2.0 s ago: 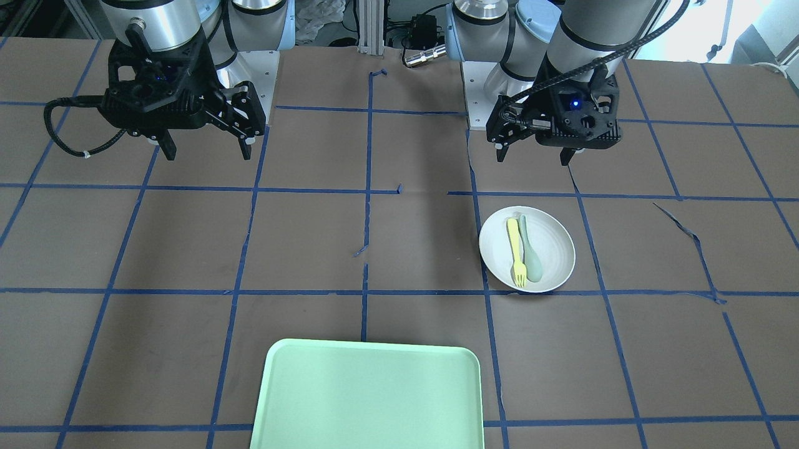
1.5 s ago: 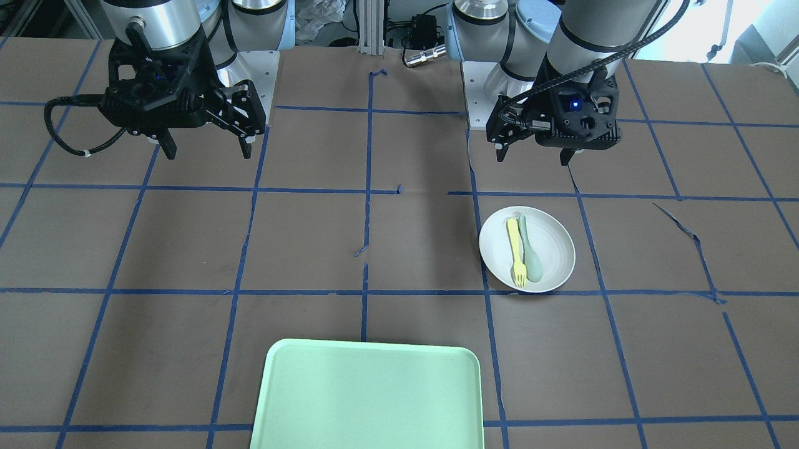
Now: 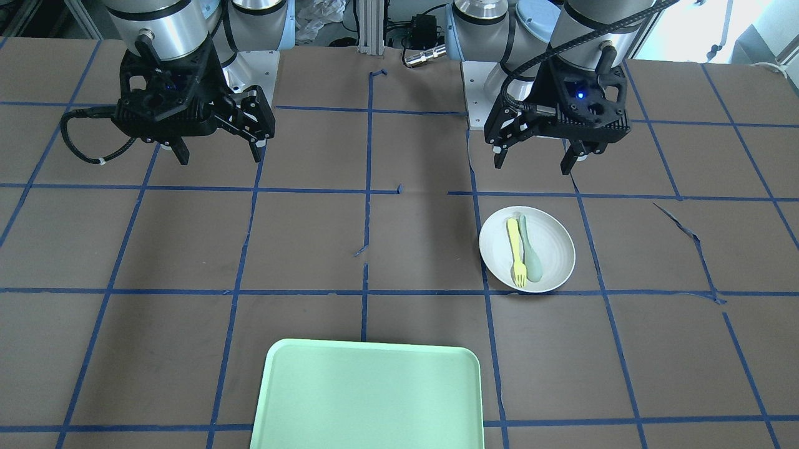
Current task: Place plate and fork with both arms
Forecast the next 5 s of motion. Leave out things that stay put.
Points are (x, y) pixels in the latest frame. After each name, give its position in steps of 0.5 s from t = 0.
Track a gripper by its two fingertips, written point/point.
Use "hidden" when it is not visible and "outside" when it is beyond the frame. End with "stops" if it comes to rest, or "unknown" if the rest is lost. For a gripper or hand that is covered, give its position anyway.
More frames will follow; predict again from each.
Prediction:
robot's left gripper: (560, 171)/(499, 165) (558, 170)/(498, 164) (558, 169)/(497, 164) (557, 170)/(497, 165) (584, 192)/(528, 188) (616, 224)/(567, 221) (603, 250)/(564, 248) (585, 252)/(557, 251) (581, 249)/(559, 248) (577, 246)/(561, 246) (569, 246)/(566, 246)

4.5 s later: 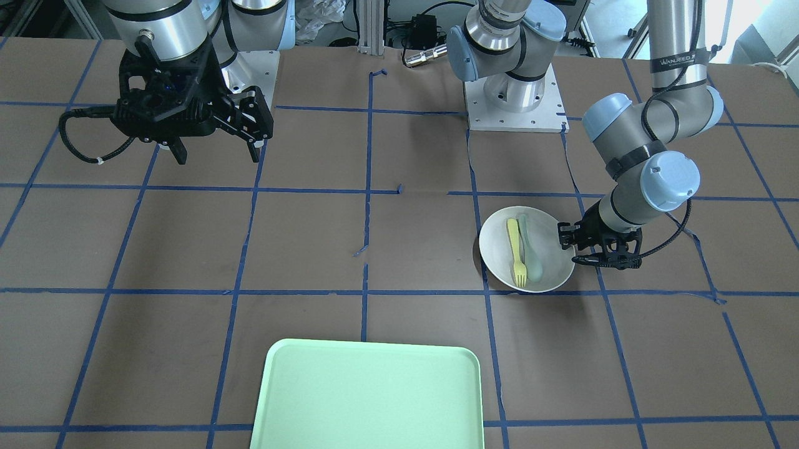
white round plate: (527, 249) (522, 252) (517, 255) (514, 268) (512, 283) (474, 325) (432, 369) (396, 406) (387, 409) (377, 412) (372, 414)
yellow plastic fork: (516, 252) (510, 254) (505, 257) (502, 269) (500, 284) (462, 327) (422, 372) (388, 410) (379, 412) (369, 415) (365, 417)
pale green spoon: (529, 248) (525, 250) (520, 253) (517, 266) (515, 281) (478, 323) (438, 367) (404, 403) (395, 406) (386, 409) (381, 410)
robot's left gripper: (578, 246)/(561, 246) (569, 246)/(566, 245) (558, 253)/(556, 253) (558, 261)/(556, 261) (557, 281)/(556, 280) (533, 331)/(531, 331) (495, 382)/(493, 382) (448, 404)/(446, 404) (431, 407)/(429, 407) (427, 410)/(425, 410) (434, 417)/(418, 418)

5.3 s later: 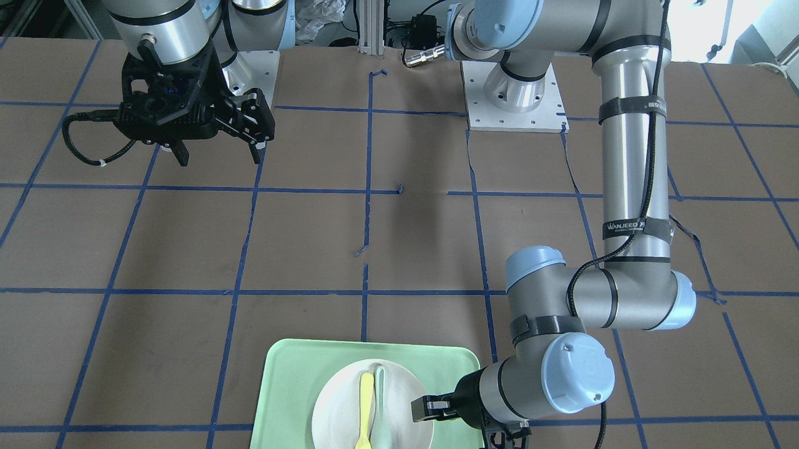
robot's left gripper: (445, 413)/(414, 415) (497, 354)/(448, 357) (538, 273)/(483, 277) (555, 182)/(495, 185) (546, 154)/(486, 153) (537, 157)/(477, 152) stops
robot's right gripper: (256, 159)/(189, 161) (256, 159)/(189, 161) (256, 159)/(189, 161) (256, 159)/(189, 161) (256, 160)/(189, 161) (256, 160)/(189, 161) (256, 160)/(189, 161) (258, 166)/(191, 168) (305, 243)/(242, 250) (369, 353)/(312, 354) (397, 396)/(345, 393)

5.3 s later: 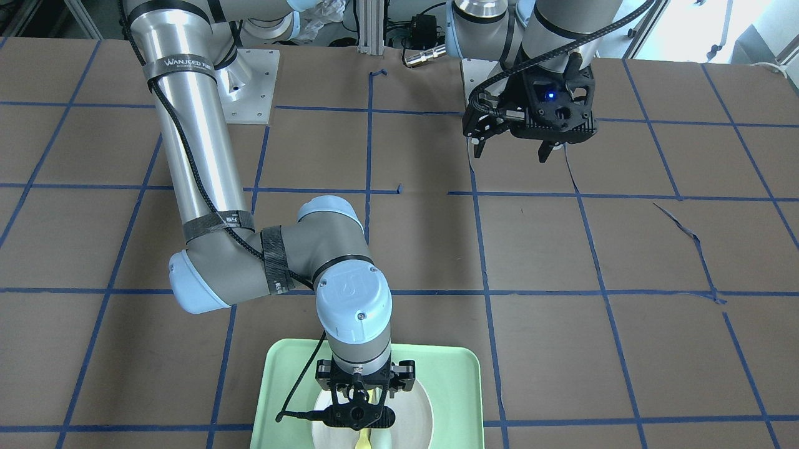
robot's right gripper: (390, 392)/(347, 392) (380, 396)/(360, 396) (379, 402)/(358, 402) (378, 400)/(356, 400) (374, 400)/(353, 400) (373, 401)/(352, 400) (369, 400)/(349, 400) (365, 400)/(351, 400) (361, 399)/(354, 399) (368, 399)/(352, 399) (375, 402)/(347, 401)

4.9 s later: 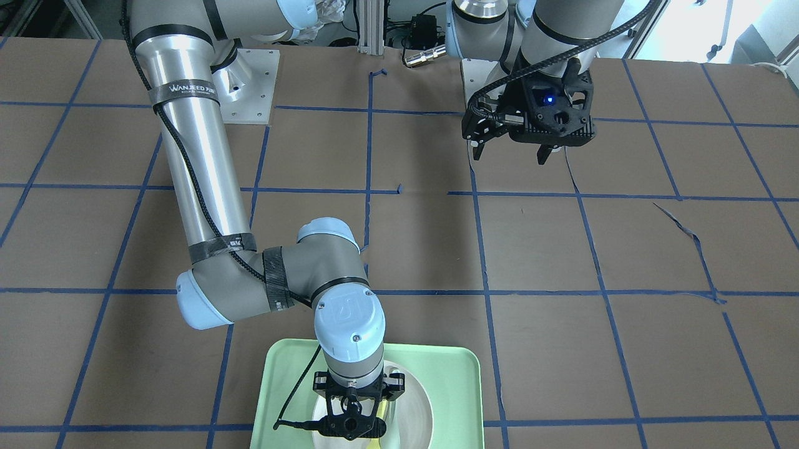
yellow plastic fork: (380, 419) (380, 419) (379, 419) (376, 420) (370, 419) (365, 417) (344, 418) (312, 421) (297, 420) (290, 418) (283, 416)
robot's right gripper: (375, 401)/(347, 400) (377, 403)/(347, 402) (386, 402)/(346, 398) (384, 401)/(346, 397) (379, 399)/(346, 396) (371, 398)/(353, 397) (369, 398)/(353, 397) (338, 398)/(322, 398) (297, 395)/(280, 396) (298, 391)/(279, 392) (305, 376)/(253, 380)

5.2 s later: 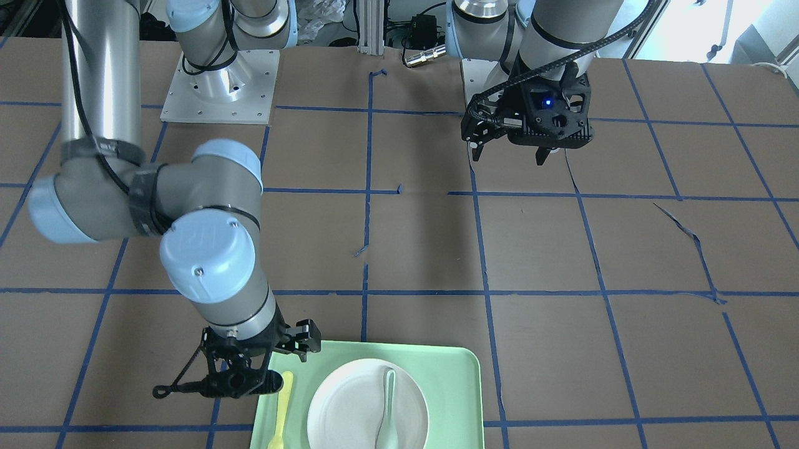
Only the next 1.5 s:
robot's right gripper: (301, 355)/(242, 359) (280, 254)/(217, 256) (260, 185)/(196, 184) (265, 141)/(202, 141)

